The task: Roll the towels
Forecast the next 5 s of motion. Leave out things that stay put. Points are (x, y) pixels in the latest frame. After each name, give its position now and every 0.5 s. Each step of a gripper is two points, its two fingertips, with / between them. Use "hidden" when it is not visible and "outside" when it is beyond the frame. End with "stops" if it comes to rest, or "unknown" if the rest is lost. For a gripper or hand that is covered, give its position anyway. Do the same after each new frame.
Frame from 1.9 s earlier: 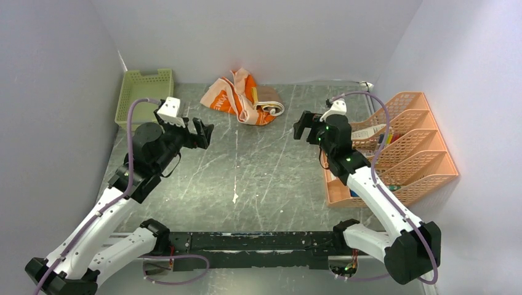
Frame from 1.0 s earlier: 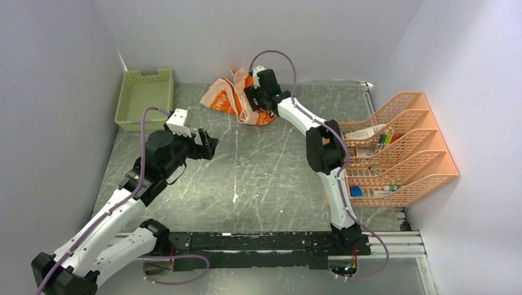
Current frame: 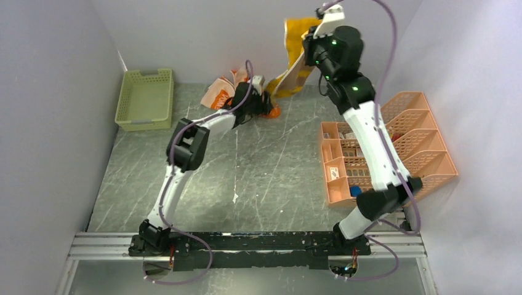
brown and yellow bear towel: (295, 59) (278, 107) (269, 125) (263, 136) (257, 147) (251, 158) (245, 169) (241, 174) (241, 174) (241, 174) (238, 157)
orange and white towel: (237, 97) (225, 96) (222, 96) (221, 96) stops
peach plastic desk organizer: (387, 155) (387, 155) (384, 146) (380, 136) (376, 125) (372, 115) (368, 104) (365, 98) stops
robot's left gripper: (261, 105)/(273, 107) (217, 90)/(231, 89) (191, 53)/(211, 57) (189, 96)/(207, 98) (193, 117)/(209, 119) (195, 119)/(211, 121) (200, 123)/(215, 124) (200, 131)/(216, 133) (198, 147)/(213, 150) (205, 154)/(207, 154) (206, 154)/(206, 154)
robot's right gripper: (304, 42)/(305, 42) (280, 50)/(281, 50) (230, 108)/(231, 107) (315, 118)/(339, 123) (334, 139)/(344, 143) (331, 134)/(332, 135) (324, 109)/(325, 109) (317, 93)/(330, 92) (301, 95)/(319, 91) (299, 161)/(314, 164) (297, 170)/(310, 173)

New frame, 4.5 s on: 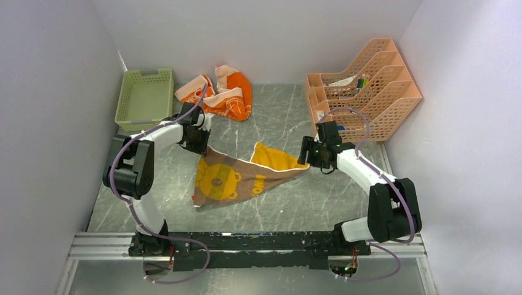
brown and yellow bear towel: (241, 174) (238, 156) (235, 137) (236, 141) (238, 157) (238, 162) stops
robot's left gripper: (206, 154)/(206, 154) (206, 153)/(206, 153) (190, 124)/(190, 124) (158, 139)/(158, 139) (174, 136)/(181, 135) (173, 151)/(191, 146) (187, 173)/(187, 173) (184, 181)/(184, 181) (174, 121)/(188, 117) (171, 134)/(183, 133) (175, 143)/(185, 141)
robot's right gripper: (299, 162)/(313, 165) (297, 169)/(309, 172) (297, 139)/(298, 139) (307, 133)/(309, 133) (282, 119)/(291, 121) (281, 148)/(289, 149) (287, 176)/(289, 176) (288, 174)/(298, 177) (289, 117)/(305, 118) (287, 129)/(300, 128) (287, 130)/(298, 129)

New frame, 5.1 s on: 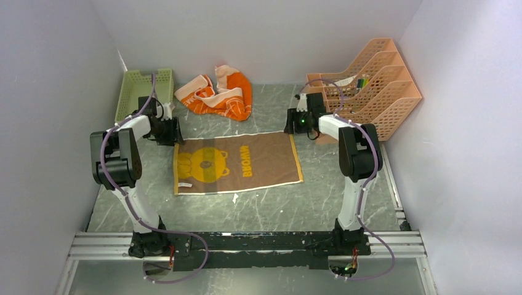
brown and yellow bear towel: (238, 162) (238, 162) (239, 157) (240, 144) (241, 147) (241, 153) (241, 156) (241, 156) (240, 157) (220, 155) (220, 155)
robot's left gripper: (175, 144)/(185, 143) (178, 142)/(180, 142) (180, 132)/(180, 132) (181, 118)/(181, 118) (185, 132)/(185, 132) (180, 150)/(180, 150) (172, 164)/(190, 157) (173, 161)/(184, 156) (184, 161)/(184, 161) (142, 148)/(142, 148) (215, 145)/(215, 145)
robot's right gripper: (285, 131)/(295, 131) (288, 132)/(291, 132) (292, 129)/(292, 129) (299, 113)/(300, 113) (305, 123)/(305, 123) (306, 145)/(307, 145) (303, 157)/(315, 158) (303, 152)/(316, 154) (302, 153)/(315, 154) (298, 154)/(310, 155) (293, 154)/(312, 155)

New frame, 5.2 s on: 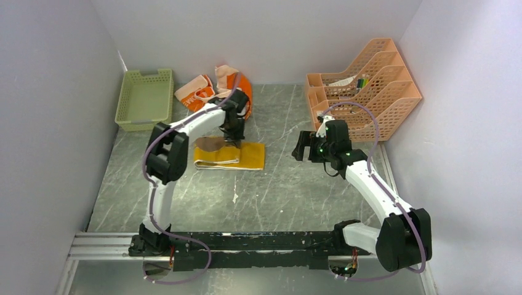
brown and yellow bear towel: (228, 155) (235, 156) (236, 157) (237, 157) (236, 157) (235, 157) (238, 155) (246, 153) stops
robot's left gripper: (241, 147)/(241, 147) (259, 157)/(259, 157) (262, 160)/(262, 160) (263, 161)/(263, 161) (237, 137)/(252, 134) (202, 152)/(209, 150) (222, 164)/(222, 164) (223, 182)/(236, 170) (199, 162)/(214, 155) (237, 145)/(238, 145) (249, 148)/(249, 148)
robot's right gripper: (293, 153)/(313, 154) (293, 153)/(313, 154) (293, 153)/(314, 154) (294, 154)/(314, 154) (278, 156)/(293, 154) (246, 162)/(247, 162) (263, 159)/(264, 159) (258, 134)/(260, 133) (229, 176)/(240, 152) (240, 191)/(247, 174) (242, 188)/(250, 173)

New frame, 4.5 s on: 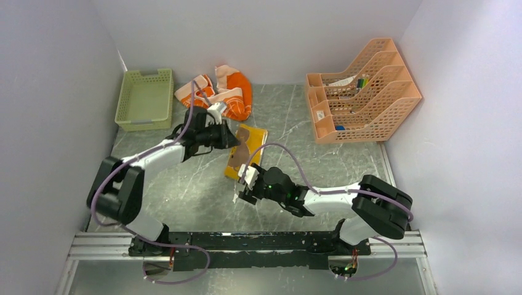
brown and yellow bear towel: (246, 152) (246, 152) (246, 152) (246, 152) (246, 152) (246, 152) (246, 153) (245, 163) (244, 172) (244, 178) (244, 177)
robot's left gripper: (239, 143)/(240, 143) (250, 147)/(250, 147) (244, 125)/(244, 125) (244, 131)/(244, 131) (213, 103)/(218, 103) (211, 137)/(213, 137) (214, 155)/(215, 154) (214, 167)/(215, 166) (225, 193)/(225, 193) (230, 193)/(230, 193) (230, 195)/(230, 195)
robot's right gripper: (239, 191)/(247, 173) (242, 188)/(250, 173) (242, 188)/(251, 171) (241, 187)/(251, 169) (236, 171)/(241, 156) (240, 181)/(243, 166) (237, 182)/(239, 172) (240, 186)/(240, 185) (238, 202)/(238, 201) (237, 199)/(238, 199) (238, 195)/(242, 190)

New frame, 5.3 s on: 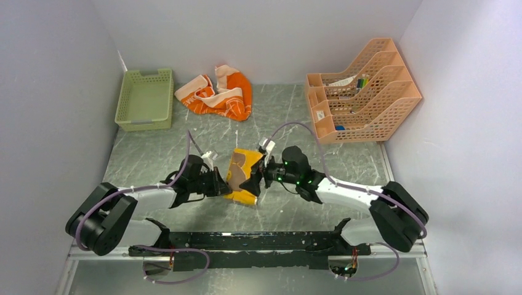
robot's left gripper: (231, 190)/(231, 190) (233, 186)/(233, 186) (235, 186)/(235, 186) (232, 184)/(232, 184) (215, 152)/(215, 152) (214, 170)/(214, 170) (226, 186)/(226, 186) (230, 193)/(230, 193) stops
robot's right gripper: (240, 185)/(251, 168) (239, 207)/(245, 184) (235, 206)/(236, 193) (234, 204)/(235, 192) (231, 193)/(233, 187) (230, 199)/(231, 198) (233, 193)/(234, 192) (229, 190)/(237, 185) (238, 209)/(243, 186) (238, 208)/(240, 187) (237, 191)/(237, 190)

